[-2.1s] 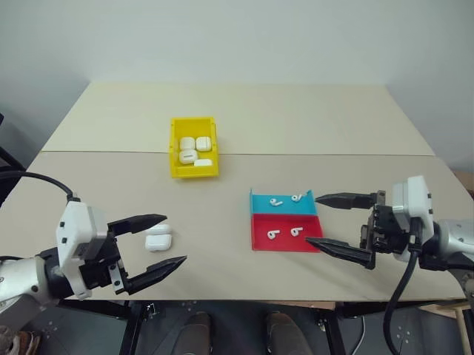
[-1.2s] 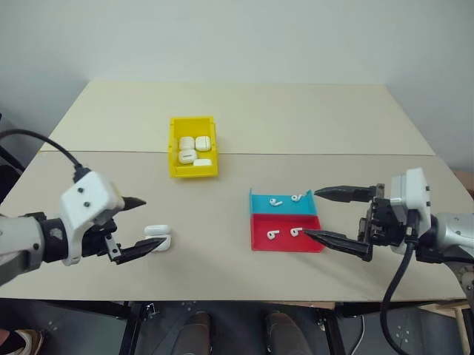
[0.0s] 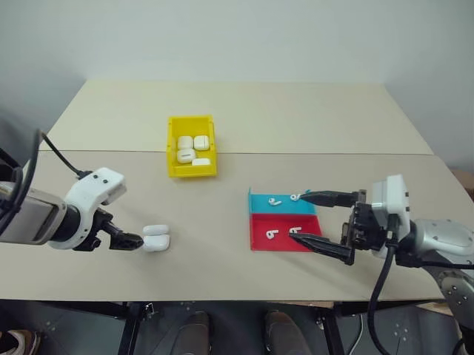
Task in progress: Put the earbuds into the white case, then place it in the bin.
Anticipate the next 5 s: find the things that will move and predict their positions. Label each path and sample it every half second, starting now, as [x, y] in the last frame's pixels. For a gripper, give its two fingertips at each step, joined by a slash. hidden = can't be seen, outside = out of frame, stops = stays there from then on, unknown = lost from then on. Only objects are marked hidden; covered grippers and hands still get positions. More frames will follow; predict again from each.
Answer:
white earbud charging case: [158, 238] [158, 238] [155, 240] [152, 242] [149, 244] [148, 245] [148, 245] [148, 245] [148, 245] [150, 242] [153, 236]
left gripper: [118, 220]/[144, 242] [127, 222]/[148, 240] [137, 224]/[156, 237] [143, 226]/[158, 236] [146, 229]/[160, 238] [140, 236]/[155, 249] [134, 248]/[143, 255] [145, 261]/[153, 269] [136, 268]/[143, 279] [139, 254]/[144, 264] [140, 237]/[145, 247]
right gripper: [299, 197]/[288, 234] [291, 194]/[280, 231] [291, 194]/[279, 231] [291, 194]/[278, 231] [290, 194]/[277, 231] [286, 195]/[274, 232] [286, 194]/[273, 232] stops

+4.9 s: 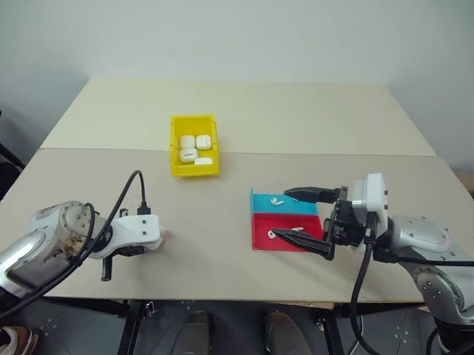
white earbud charging case: [152, 237] [156, 229] [156, 229] [156, 229] [156, 229] [155, 225] [152, 205] [154, 172] [210, 151] [244, 182] [241, 190]
left gripper: [141, 240]/[145, 249] [138, 228]/[142, 237] [134, 206]/[140, 237] [142, 212]/[149, 248] [148, 215]/[154, 248] [150, 214]/[158, 243] [147, 195]/[158, 221] [147, 164]/[165, 188] [202, 148]/[227, 168] [236, 171]/[257, 209] [233, 179]/[255, 215]
right gripper: [283, 192]/[271, 230] [283, 193]/[271, 231] [280, 195]/[267, 232] [280, 195]/[267, 233] [280, 195]/[267, 233] [280, 195]/[267, 234] [281, 195]/[268, 233] [282, 191]/[271, 229] [300, 181]/[290, 220] [291, 208]/[292, 232] [296, 222]/[297, 237]

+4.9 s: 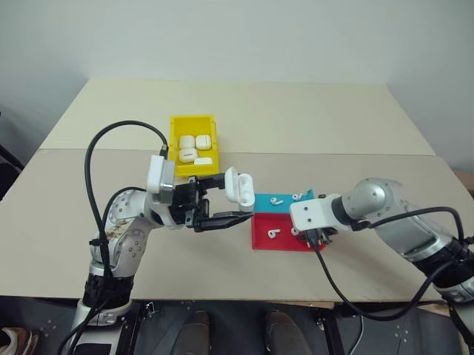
white earbud charging case: [241, 189] [241, 191] [241, 192] [249, 181] [262, 174] [267, 175] [266, 178] [255, 176] [244, 174] [234, 170] [234, 169]
white earbud: [296, 231] [296, 231] [297, 233] [299, 175] [278, 152] [272, 158] [271, 169] [259, 167] [246, 165] [236, 161] [236, 160]
left gripper: [233, 179]/[255, 214] [234, 181]/[255, 215] [234, 182]/[256, 216] [241, 172]/[262, 206] [255, 165]/[275, 197] [259, 168]/[279, 199] [259, 171]/[279, 203] [248, 167]/[267, 199] [236, 165]/[256, 196] [226, 163]/[248, 192] [226, 161]/[248, 192]
right gripper: [295, 220]/[297, 237] [297, 227]/[298, 237] [298, 230]/[298, 237] [301, 171]/[294, 179] [281, 147]/[270, 155] [274, 151]/[264, 161] [275, 153]/[262, 172] [305, 117]/[286, 145] [275, 158]/[276, 188] [267, 183]/[273, 204] [267, 193]/[271, 205]

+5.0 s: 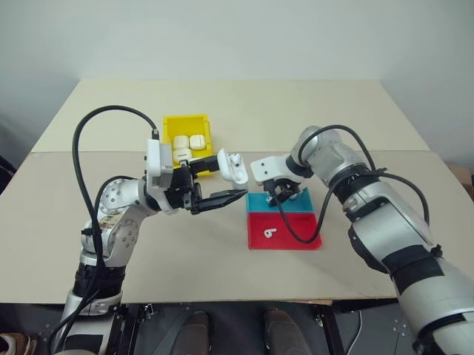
white earbud charging case: [234, 169] [233, 169] [233, 170] [237, 168] [245, 165] [249, 166] [251, 170] [258, 178] [241, 163] [192, 119] [202, 149]
white earbud: [236, 160] [235, 160] [235, 161] [240, 159] [248, 156] [253, 157] [254, 162] hidden hidden hidden hidden
white earbud: [272, 200] [271, 200] [269, 197] [291, 155] [266, 154] [253, 165] [257, 174] hidden hidden hidden hidden
left gripper: [226, 161]/[248, 192] [225, 161]/[247, 191] [225, 162]/[247, 192] [229, 160]/[252, 191] [238, 157]/[258, 188] [243, 157]/[261, 188] [245, 162]/[262, 192] [252, 170]/[268, 197] [233, 157]/[250, 177] [181, 122]/[203, 123] [169, 116]/[208, 115]
right gripper: [267, 193]/[271, 205] [268, 195]/[270, 204] [268, 193]/[270, 200] [293, 147]/[289, 154] [270, 145]/[265, 152] [254, 157]/[249, 170] [267, 166]/[264, 176] [257, 175]/[255, 180] [256, 170]/[254, 175] [261, 155]/[259, 158] [261, 151]/[260, 154]

